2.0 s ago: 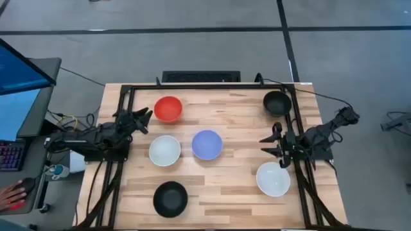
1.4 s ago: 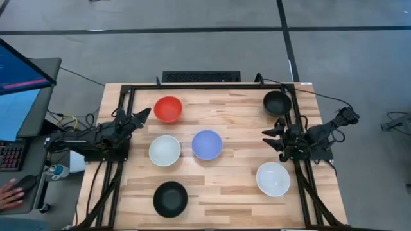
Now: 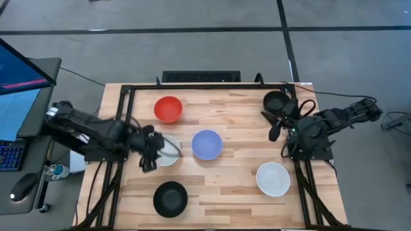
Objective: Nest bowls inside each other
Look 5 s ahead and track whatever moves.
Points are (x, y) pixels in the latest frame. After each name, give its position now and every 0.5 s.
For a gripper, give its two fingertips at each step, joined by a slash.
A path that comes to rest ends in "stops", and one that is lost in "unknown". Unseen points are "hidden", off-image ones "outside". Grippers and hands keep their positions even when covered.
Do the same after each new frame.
black bowl: (170, 199) (170, 199) (170, 199) (170, 199) (170, 199) (170, 199) (169, 197) (176, 195) (176, 196) (176, 196) (183, 180)
robot's left gripper: (160, 151)/(160, 157) (153, 179)/(155, 184) (158, 191)/(161, 196) (159, 188)/(163, 193) (164, 177)/(168, 181) (160, 183)/(164, 188) (158, 188)/(161, 193) (160, 187)/(164, 192) (164, 182)/(168, 186) (168, 179)/(169, 182) (173, 177)/(173, 177)
robot's right gripper: (261, 114)/(264, 109) (259, 116)/(262, 112) (258, 117)/(261, 112) (258, 119)/(261, 114) (257, 120)/(260, 115) stops

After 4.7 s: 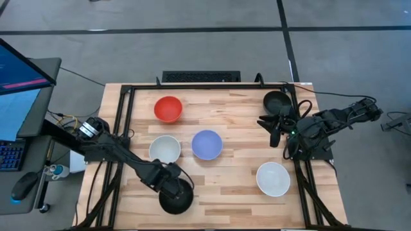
black bowl: (176, 196) (189, 170) (201, 143) (206, 141) (208, 145) stops
robot's left gripper: (169, 182)/(169, 182) (180, 165)/(180, 165) (194, 126)/(194, 126) (201, 131)/(201, 131) (204, 131)/(204, 131) (203, 133)/(203, 133) (203, 132)/(204, 135) (171, 115)/(172, 119) (157, 134)/(158, 137) (154, 137)/(157, 143) (154, 135)/(157, 142)

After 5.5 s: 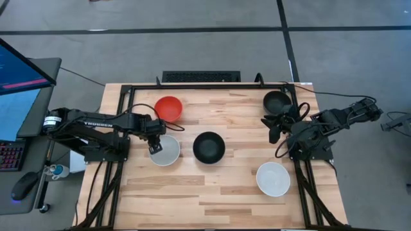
pale grey bowl: (164, 151) (163, 150) (163, 154) (166, 158) (186, 152) (205, 149) (209, 151) stops
robot's left gripper: (157, 135)/(158, 139) (158, 137)/(158, 138) (158, 136)/(158, 136) (162, 145)/(162, 145) (180, 135)/(180, 135) (205, 132)/(205, 132) (210, 135)/(210, 135) (208, 136)/(208, 137) (209, 136)/(209, 141) (199, 110)/(199, 117) (177, 109)/(178, 113)

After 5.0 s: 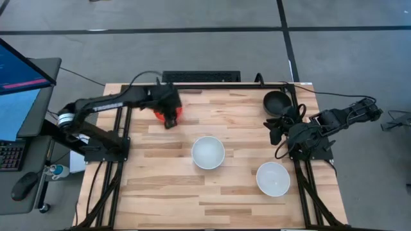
red bowl: (168, 109) (168, 109) (168, 109) (168, 109) (168, 108) (168, 109) (172, 112) (177, 114) (203, 122) (210, 130) (211, 138)
robot's left gripper: (176, 111)/(177, 115) (164, 114)/(166, 122) (168, 113)/(169, 120) (168, 119)/(169, 126) (171, 117)/(172, 123) (172, 117)/(172, 118) (175, 126)/(175, 126) (179, 127)/(179, 127) (201, 141)/(201, 141) (210, 156)/(210, 156) (212, 173)/(212, 173)

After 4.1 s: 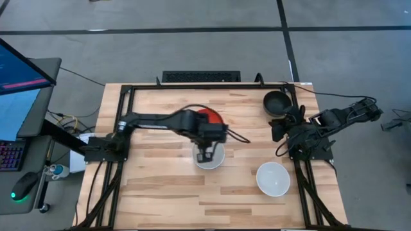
red bowl: (209, 124) (210, 132) (211, 140) (212, 148) (212, 151) stops
robot's left gripper: (208, 142)/(208, 143) (212, 159)/(212, 159) (213, 171)/(213, 171) (213, 165)/(213, 165) (215, 166)/(215, 171) (214, 156)/(215, 167) (203, 128)/(204, 138) (199, 117)/(200, 126) (199, 109)/(199, 119) (199, 107)/(199, 116) (198, 106)/(199, 115)
robot's right gripper: (269, 123)/(272, 120) (269, 122)/(273, 120) (269, 124)/(273, 122) (269, 124)/(273, 122) (269, 125)/(273, 123) (275, 119)/(280, 116) (270, 115)/(274, 113) (264, 110)/(271, 107) (262, 109)/(269, 106) (261, 112)/(267, 109) (264, 111)/(264, 111)

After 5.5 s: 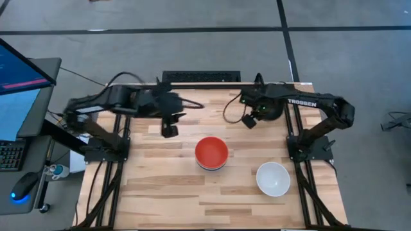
black bowl: (269, 107) (240, 120) (223, 141) (215, 151) stops
robot's left gripper: (184, 107)/(185, 113) (165, 123)/(166, 128) (153, 120)/(154, 125) (154, 124)/(155, 128) stops
robot's right gripper: (256, 117)/(256, 117) (231, 133)/(231, 133) (215, 155)/(216, 155) (213, 169)/(213, 169) (212, 166)/(212, 166) (214, 167)/(215, 164) (209, 165)/(210, 162) (213, 168)/(214, 164) (217, 170)/(219, 163) stops

